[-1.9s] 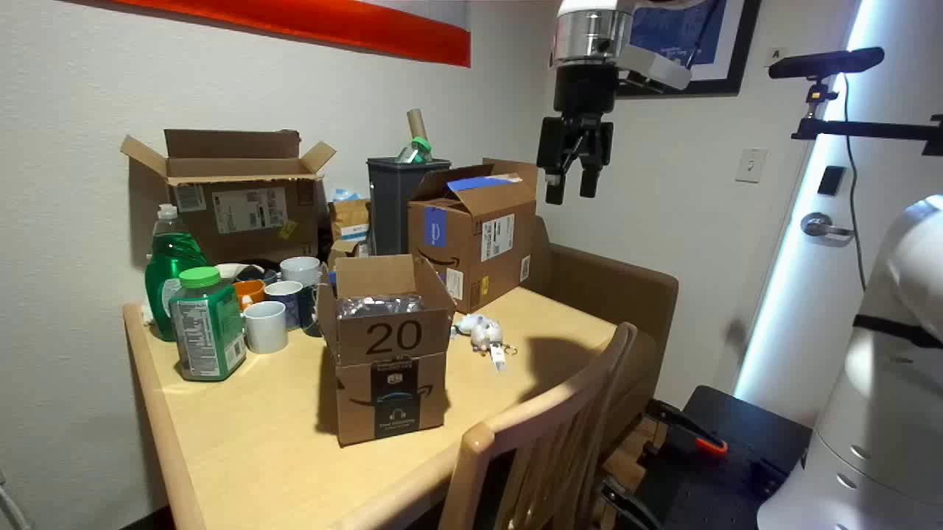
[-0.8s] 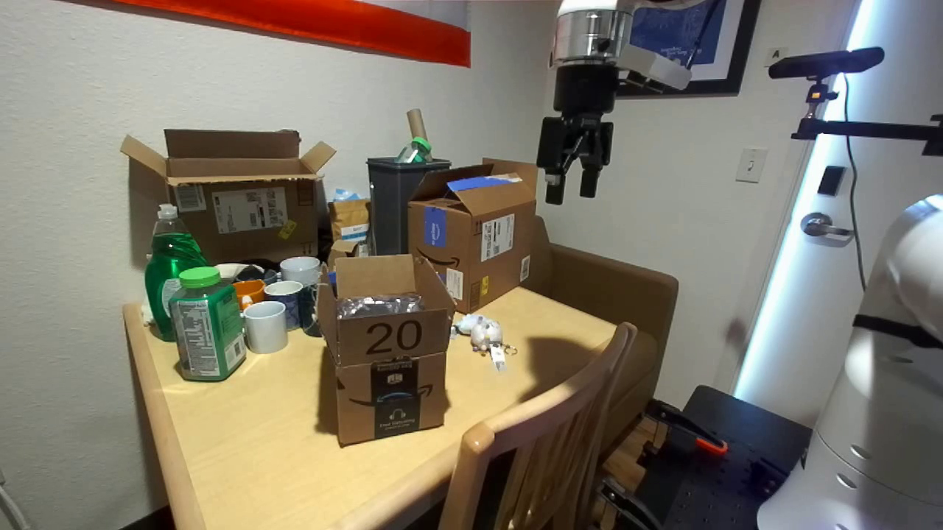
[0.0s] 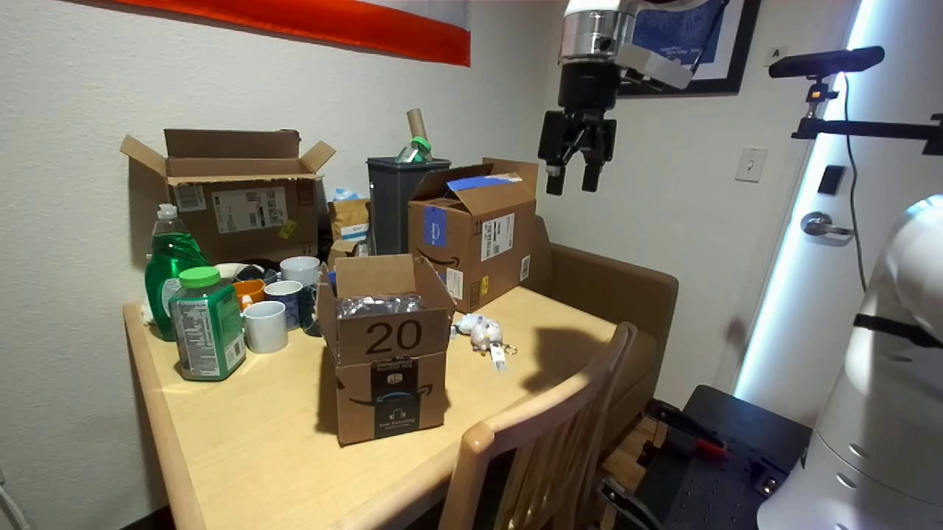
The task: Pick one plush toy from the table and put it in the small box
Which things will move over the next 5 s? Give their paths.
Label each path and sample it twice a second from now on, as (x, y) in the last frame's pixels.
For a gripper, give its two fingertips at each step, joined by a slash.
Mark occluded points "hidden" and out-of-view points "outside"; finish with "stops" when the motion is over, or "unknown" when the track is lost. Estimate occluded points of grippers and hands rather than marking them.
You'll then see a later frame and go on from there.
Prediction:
gripper: (586, 192)/(554, 194) (568, 196)/(539, 196) (545, 212)/(518, 212) (537, 228)/(511, 229) (533, 248)/(507, 251) (525, 263)/(499, 268) (518, 279)/(493, 285) (511, 291)/(485, 299) (504, 282)/(478, 289) (490, 281)/(464, 288) (491, 293)/(465, 300)

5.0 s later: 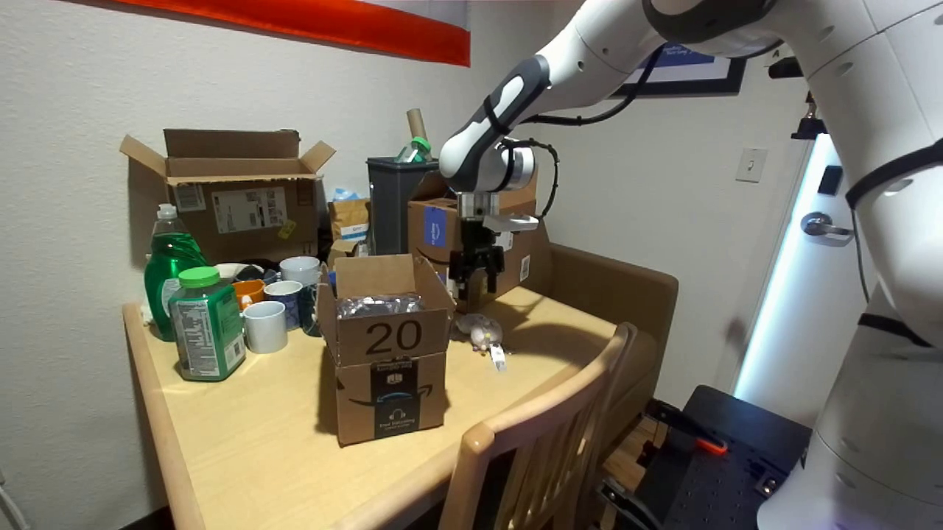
white plush toy with tag: (486, 336) (486, 336) (486, 336) (486, 336) (486, 336) (486, 336) (486, 336) (485, 338) (483, 335) (483, 320) (494, 292)
gripper: (491, 293)/(465, 300) (494, 302)/(468, 309) (500, 311)/(474, 319) (506, 318)/(481, 326) (502, 323)/(477, 331) (506, 323)/(481, 331) (509, 322)/(483, 329) (501, 328)/(489, 331) (495, 328)/(493, 328) (496, 315)/(494, 315) (508, 289)/(506, 289)

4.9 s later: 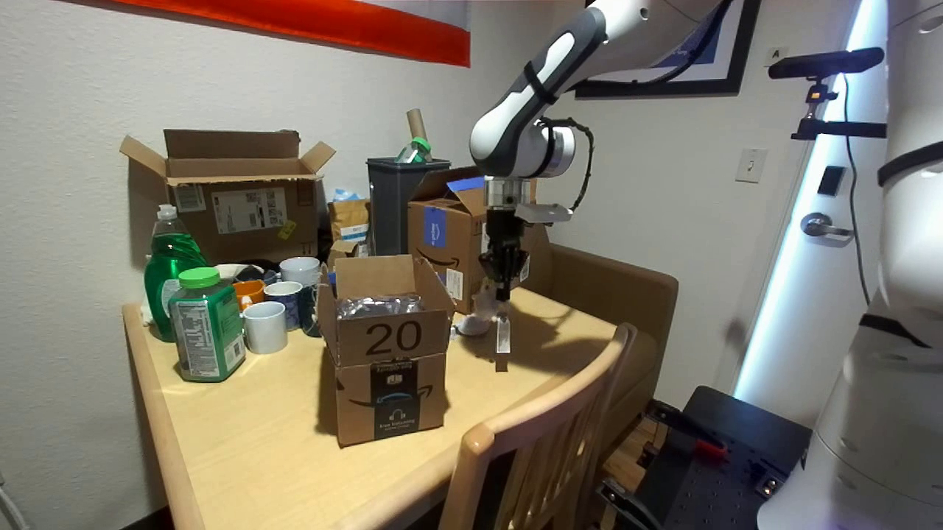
white plush toy with tag: (491, 305) (504, 255) (497, 202) (463, 174) (428, 173) (409, 179) (399, 189) (398, 206) (408, 229) (405, 251) (402, 271)
gripper: (504, 299)/(503, 299) (517, 248)/(516, 249) (512, 193)/(510, 194) (479, 165)/(477, 165) (443, 164)/(441, 164) (418, 170)/(417, 170) (414, 177)/(412, 177) (414, 196)/(412, 197) (425, 222)/(423, 223) (421, 240)/(419, 241) (419, 261)/(417, 261)

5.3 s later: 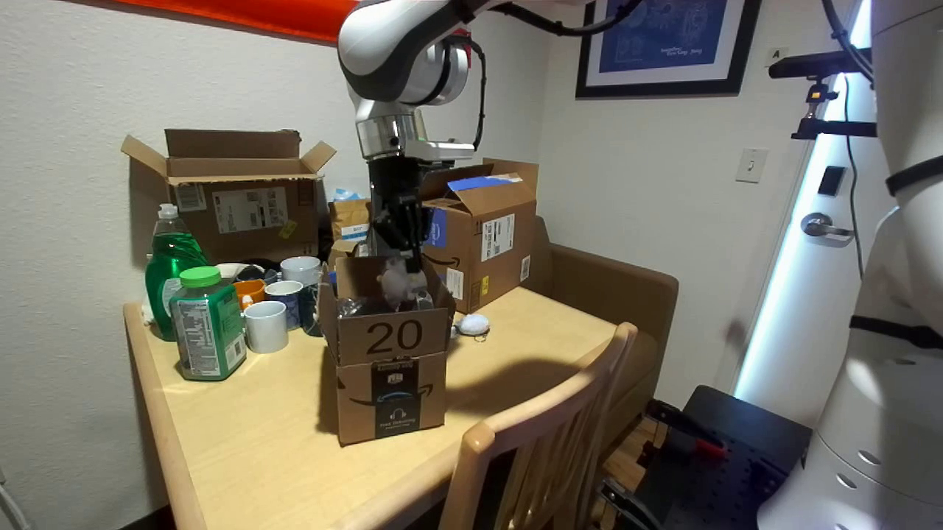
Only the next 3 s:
gripper: (416, 271)/(414, 272) (409, 292)/(407, 293) (399, 298)/(397, 299) (389, 305)/(386, 306) (393, 294)/(373, 304) (399, 249)/(365, 261) (427, 212)/(392, 222)

